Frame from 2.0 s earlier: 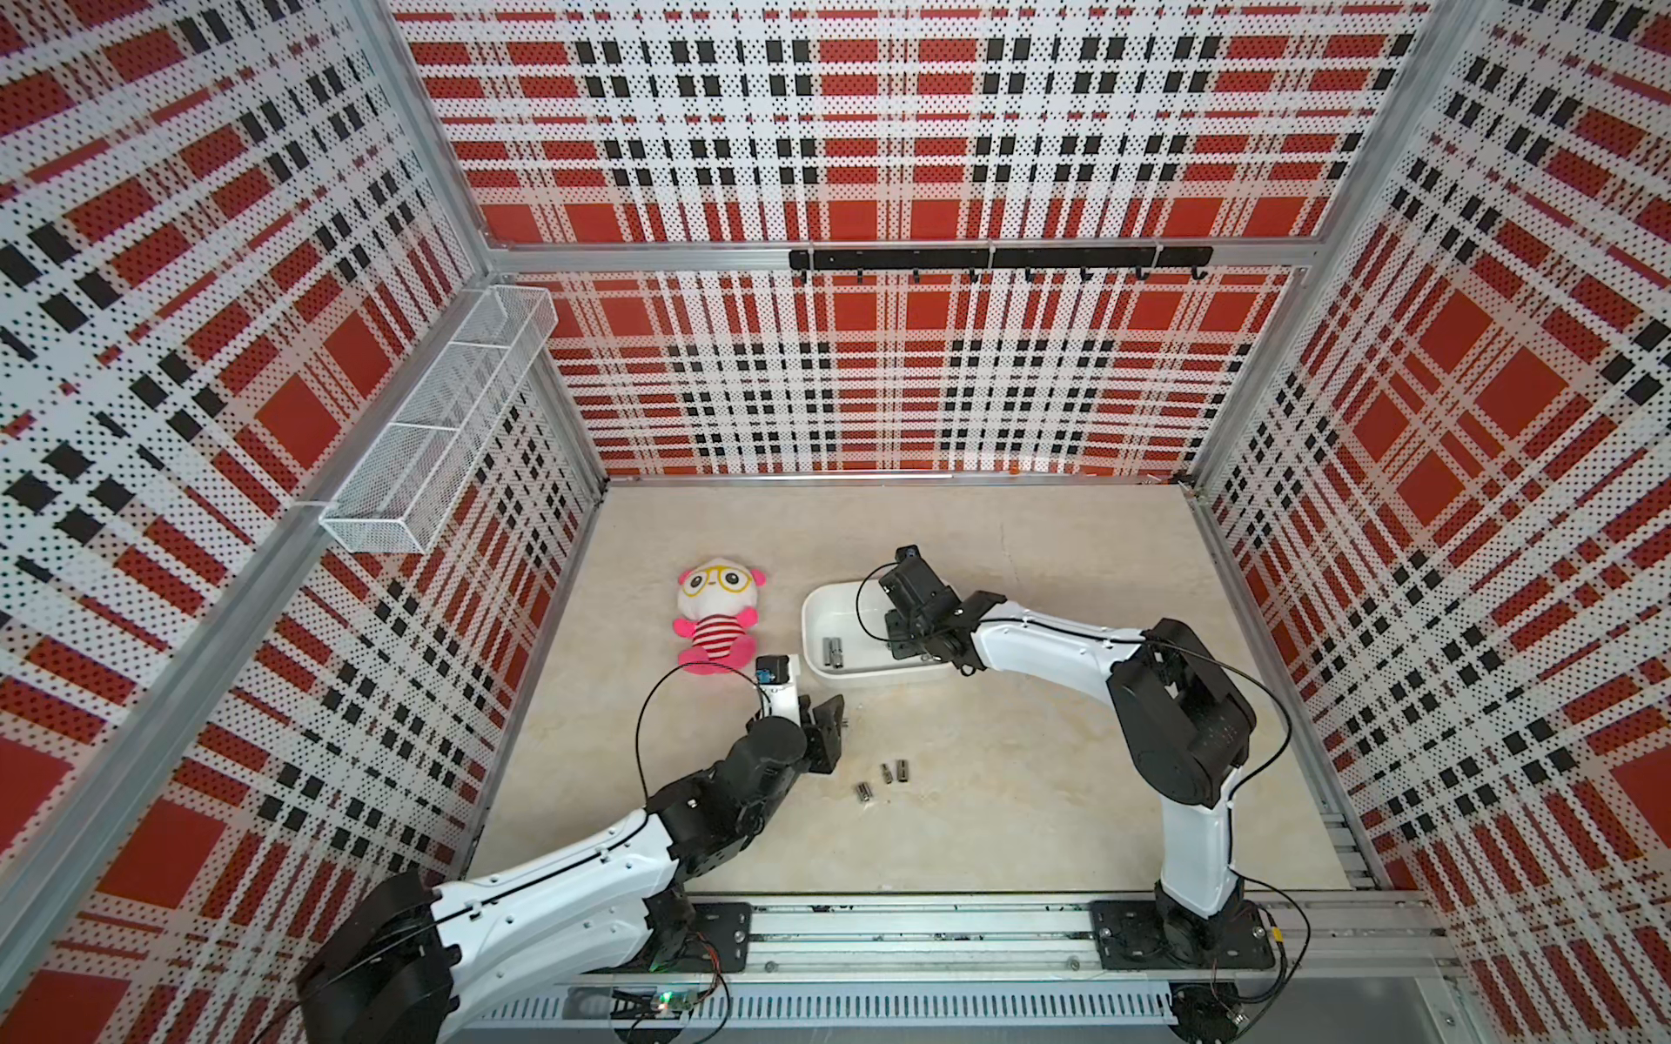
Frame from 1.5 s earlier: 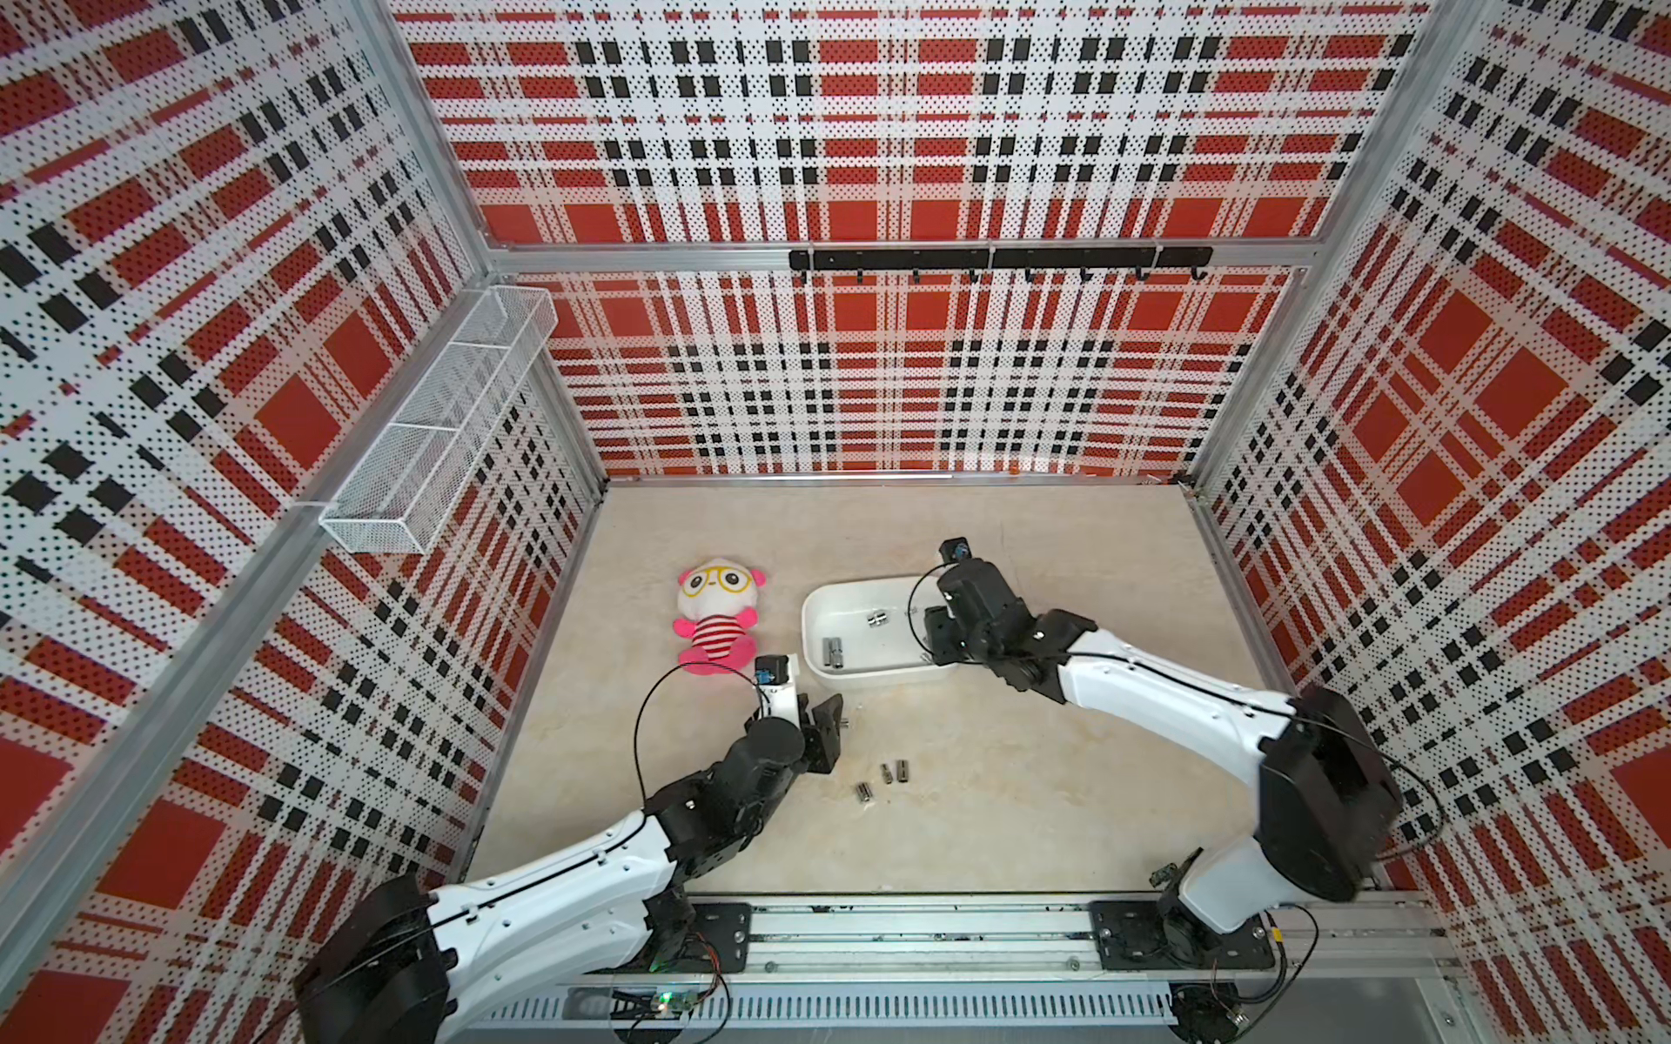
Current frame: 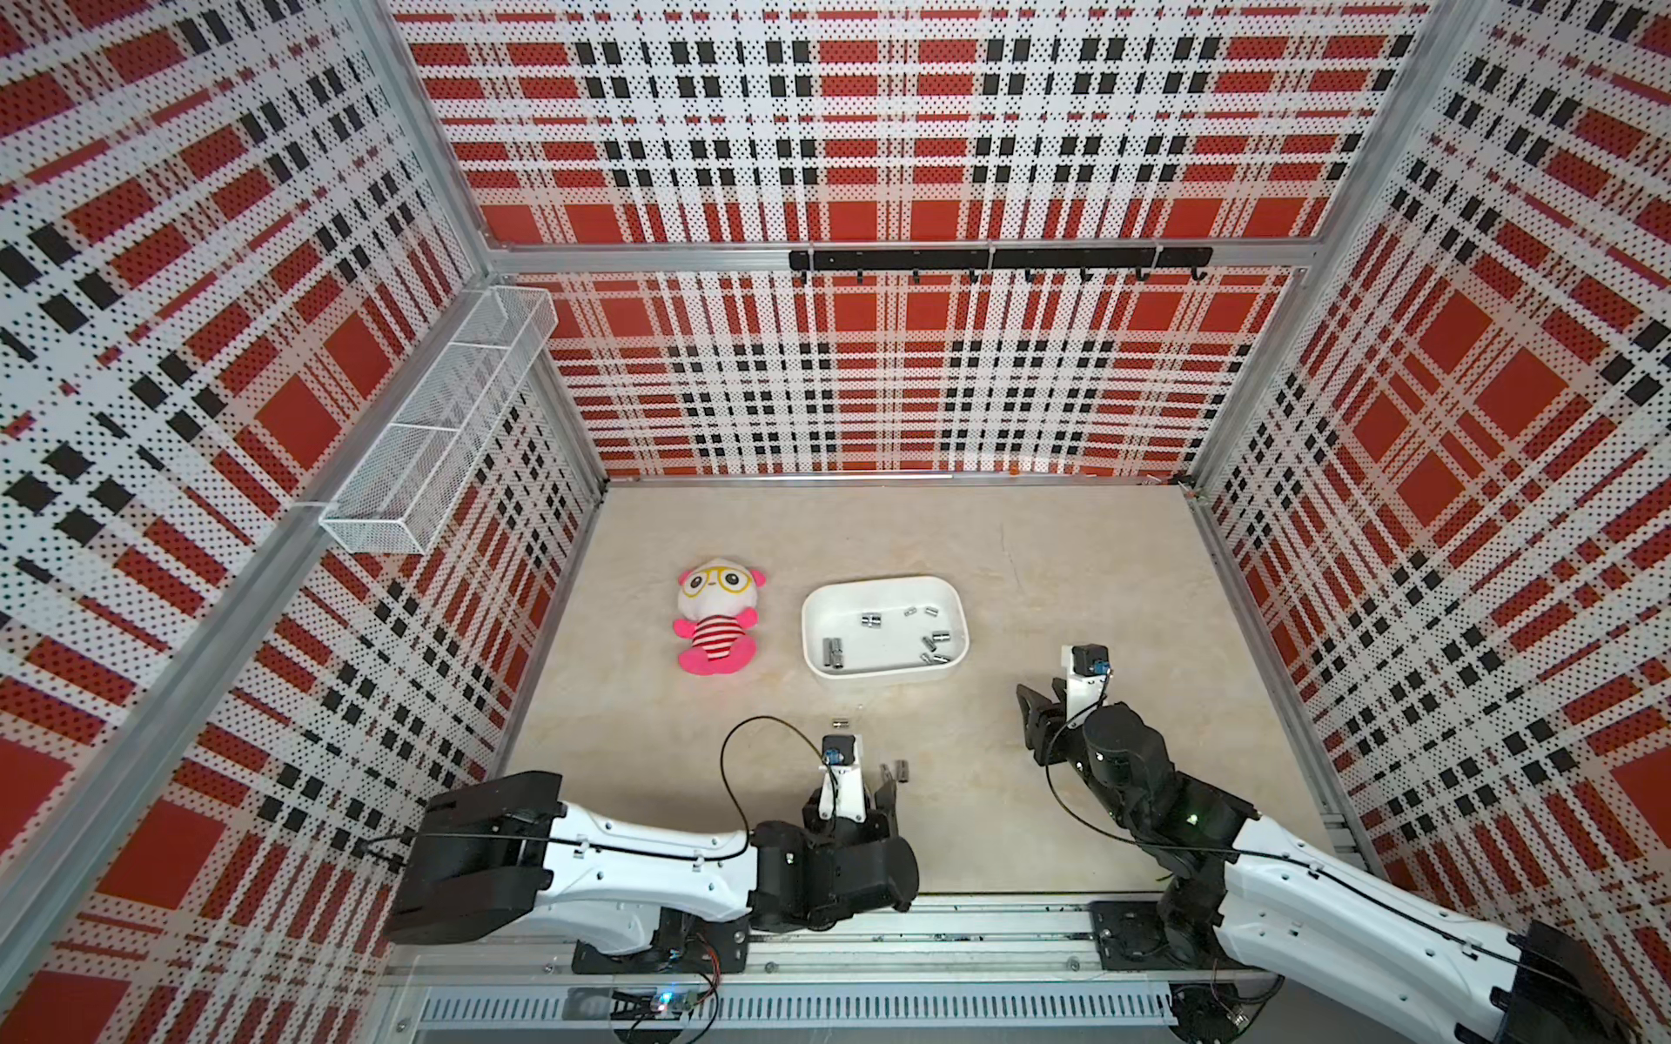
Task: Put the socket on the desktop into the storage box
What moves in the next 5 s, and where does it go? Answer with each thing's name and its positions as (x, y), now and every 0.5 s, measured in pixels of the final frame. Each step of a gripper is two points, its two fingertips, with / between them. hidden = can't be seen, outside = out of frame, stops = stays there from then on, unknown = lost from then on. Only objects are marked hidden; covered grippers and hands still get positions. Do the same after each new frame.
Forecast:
robot's left gripper: (854, 783)/(892, 784) (838, 777)/(871, 774) (843, 770)/(874, 767) (851, 772)/(874, 769) (850, 786)/(877, 785) (849, 786)/(869, 786) (846, 790)/(861, 790) (862, 666)/(877, 664) (855, 632)/(869, 631) (840, 641)/(876, 640) (816, 709)/(853, 712)
robot's right gripper: (1019, 688)/(1053, 683) (1019, 690)/(1053, 684) (1018, 690)/(1053, 685) (1018, 692)/(1052, 687) (1018, 692)/(1052, 687) (1017, 694)/(1051, 689) (1016, 695)/(1051, 689) (1004, 702)/(1039, 693) (984, 713)/(1019, 701) (934, 747)/(966, 723) (903, 777)/(930, 746)

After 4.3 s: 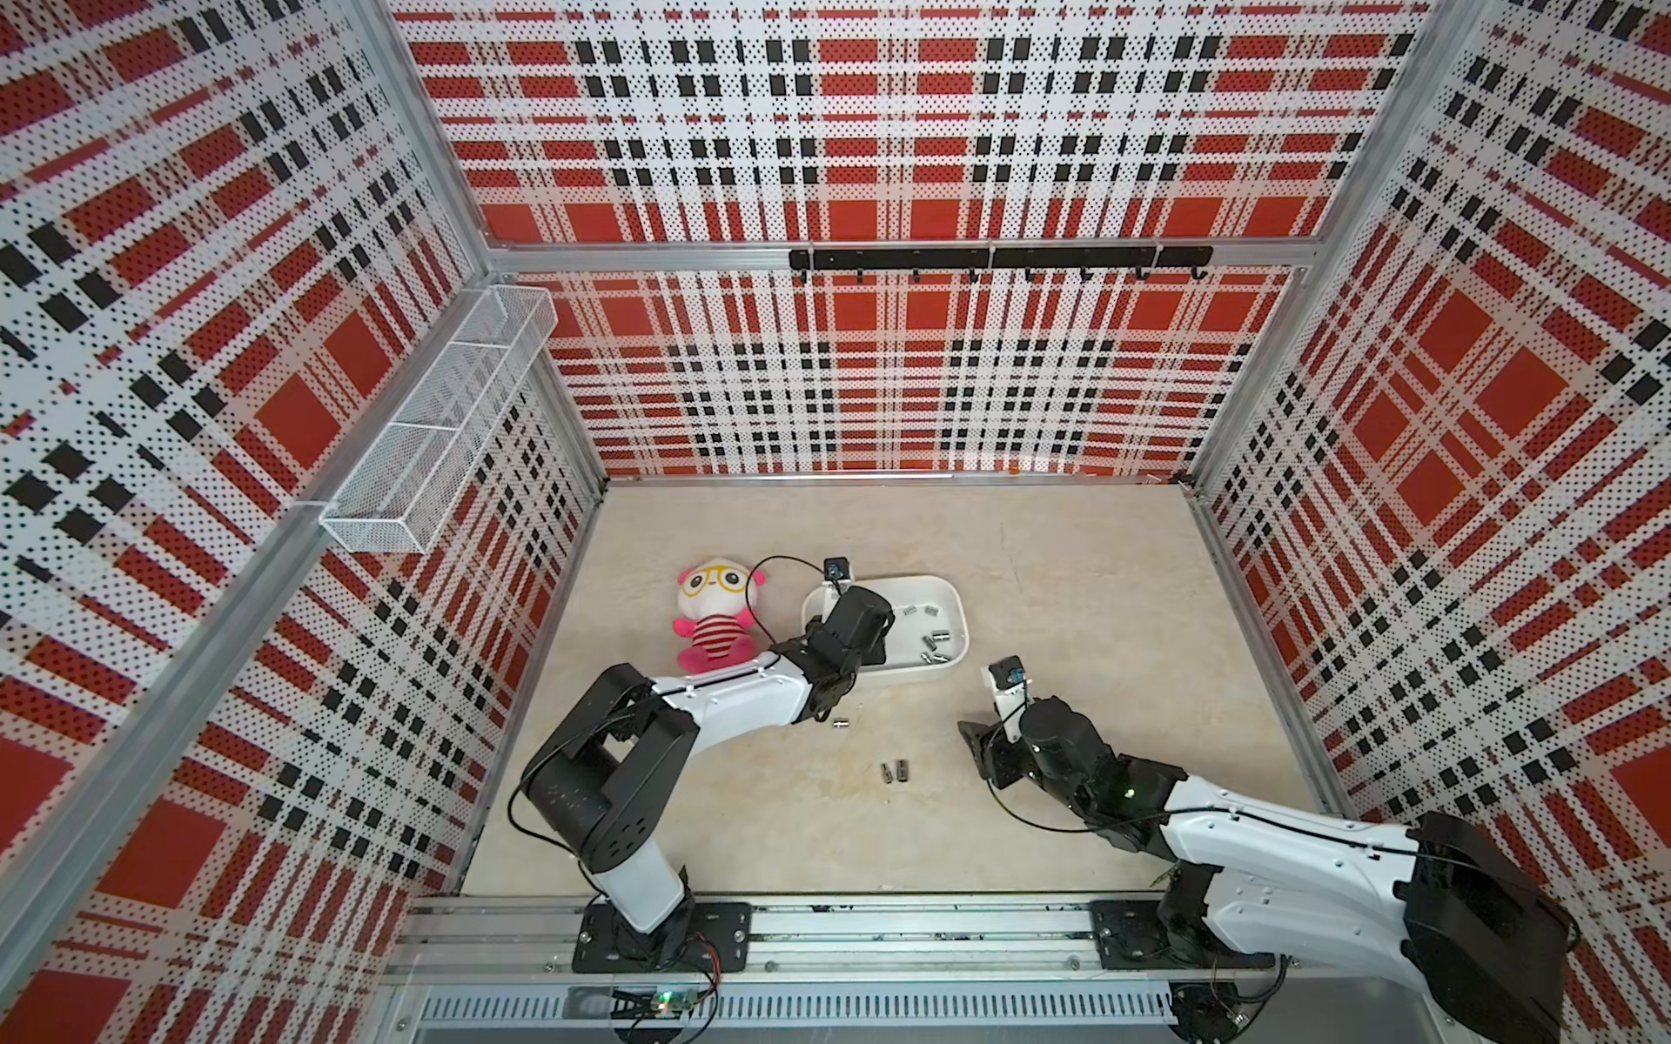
robot's left gripper: (841, 624)/(872, 621) (844, 693)/(881, 698) (788, 710)/(822, 708) (798, 707)/(831, 705) (802, 710)/(834, 709) (802, 711)/(835, 711) (802, 711)/(834, 711) (802, 711)/(834, 711) (820, 714)/(853, 718) (852, 727)/(886, 740) (861, 741)/(894, 757)
robot's right gripper: (959, 727)/(994, 709) (907, 772)/(935, 742) (898, 783)/(923, 752) (895, 783)/(917, 755) (898, 777)/(918, 754) (907, 768)/(920, 754) (919, 759)/(932, 748) (922, 757)/(931, 750) (946, 706)/(956, 700) (919, 607)/(930, 604) (905, 619)/(932, 614)

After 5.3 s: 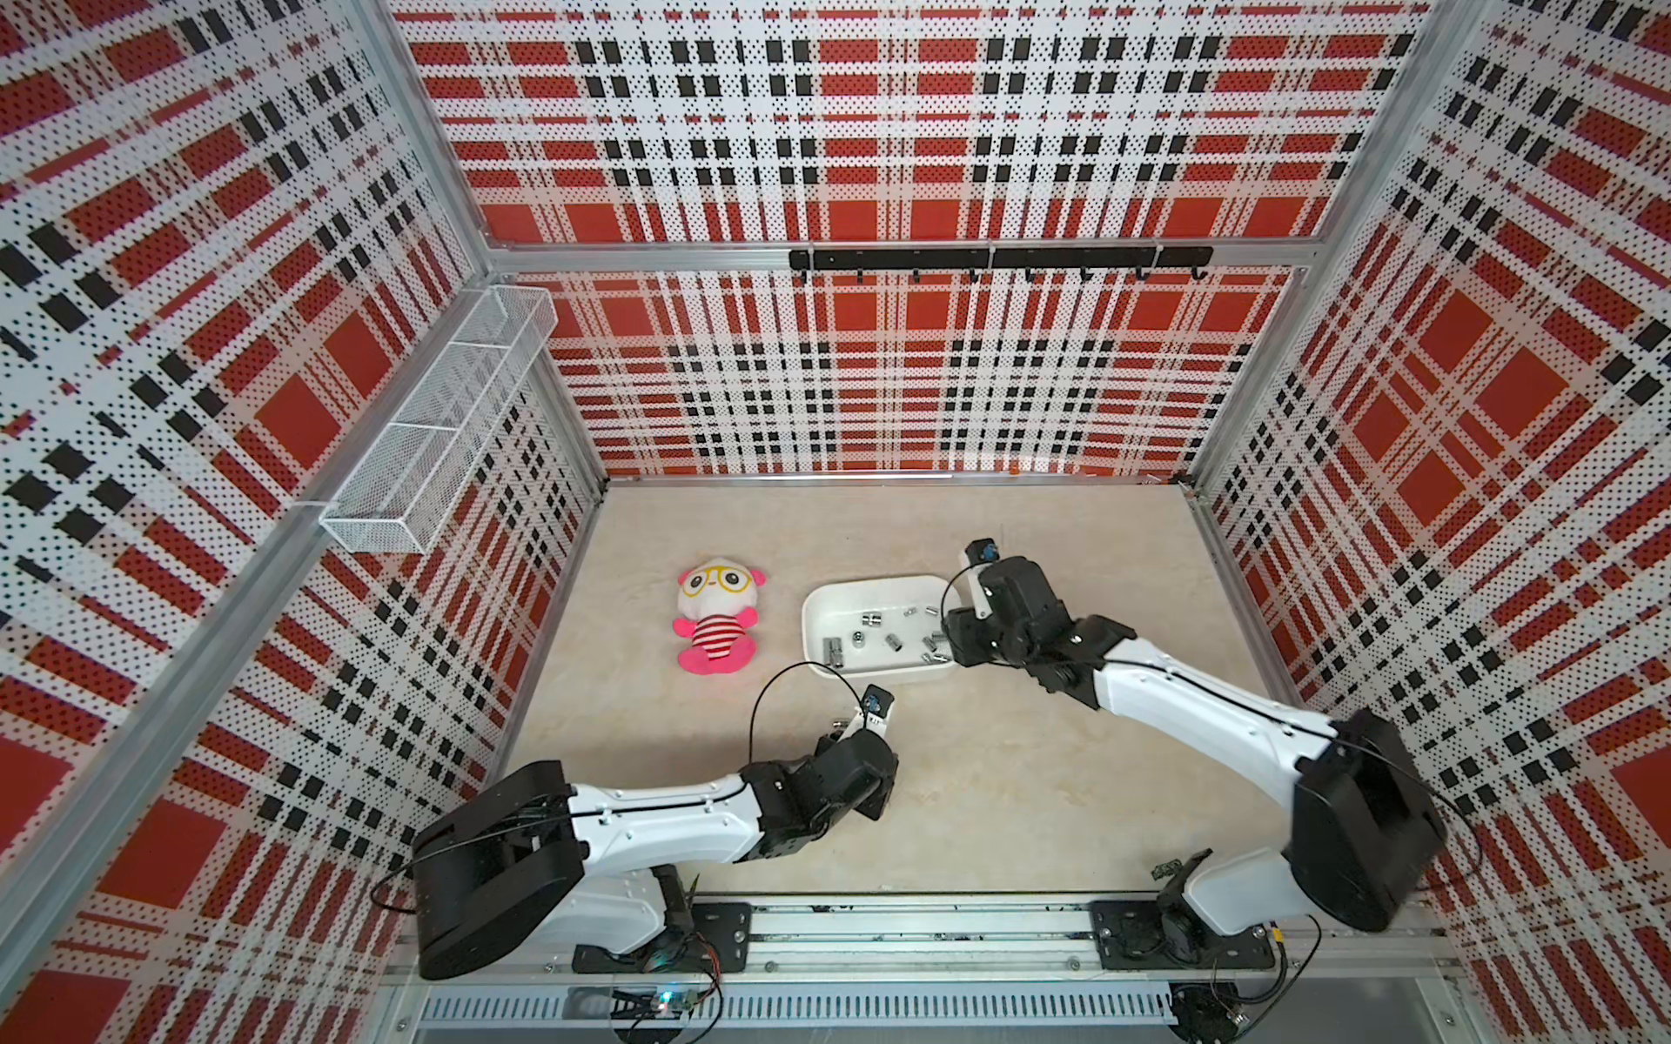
robot's left gripper: (867, 746)/(895, 760) (871, 758)/(894, 772) (878, 767)/(891, 776) (881, 769)/(890, 775) (882, 769)/(890, 774) (887, 742)/(895, 746) (875, 664)/(883, 665) (897, 640)/(905, 640) (893, 628)/(912, 629) (914, 638)/(945, 645) (844, 719)/(877, 728)
robot's right gripper: (944, 624)/(973, 618) (1019, 690)/(1051, 685) (1020, 684)/(1051, 681) (1021, 684)/(1051, 681) (1020, 684)/(1051, 681) (1018, 683)/(1049, 680) (1023, 679)/(1054, 676) (1020, 681)/(1051, 678) stops

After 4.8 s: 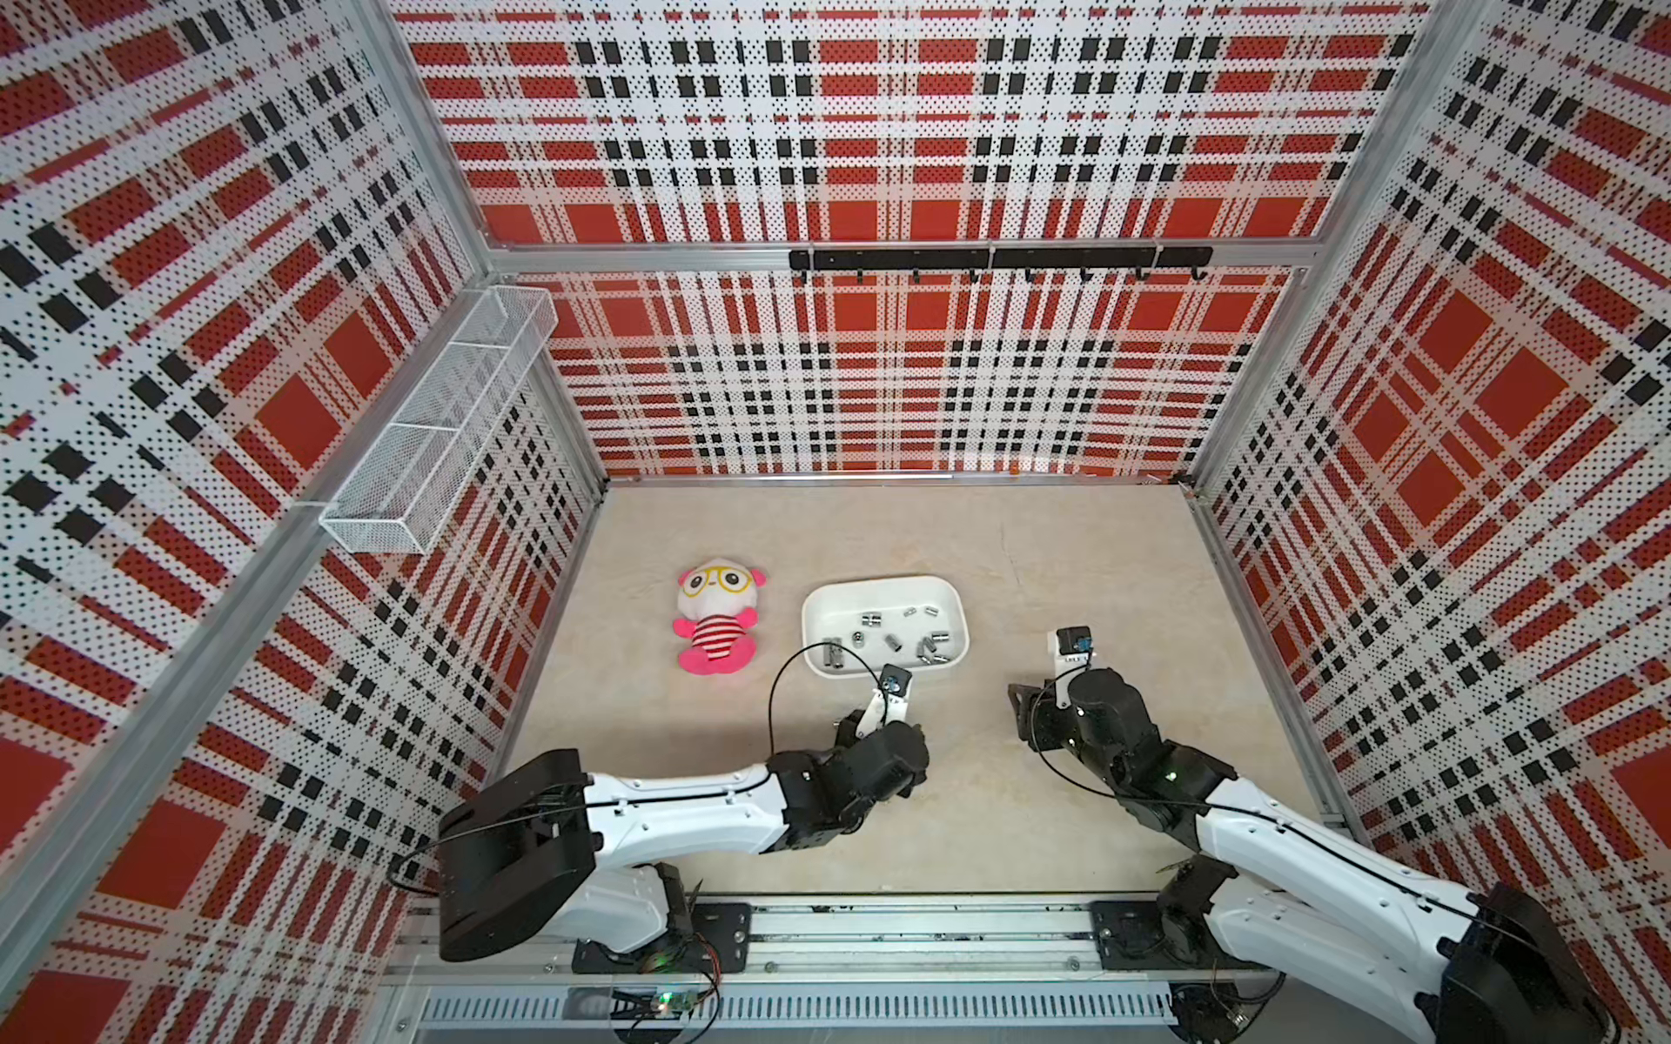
robot's left gripper: (883, 715)/(916, 728) (833, 714)/(870, 721) (820, 714)/(854, 718) (829, 720)/(854, 723) (835, 720)/(851, 723) (872, 664)/(888, 666) (867, 623)/(891, 623) (837, 607)/(905, 609) (690, 582)/(759, 565) (610, 640)/(680, 615) (638, 627)/(706, 618)
robot's right gripper: (1011, 688)/(1045, 685) (1013, 685)/(1048, 682) (1013, 685)/(1048, 682) (1012, 686)/(1047, 682) (1011, 687)/(1046, 683) (1014, 686)/(1049, 682) (1014, 688)/(1050, 684) (1017, 684)/(1055, 680) (1027, 634)/(1092, 634) (1097, 599)/(1172, 604) (1092, 609)/(1162, 610)

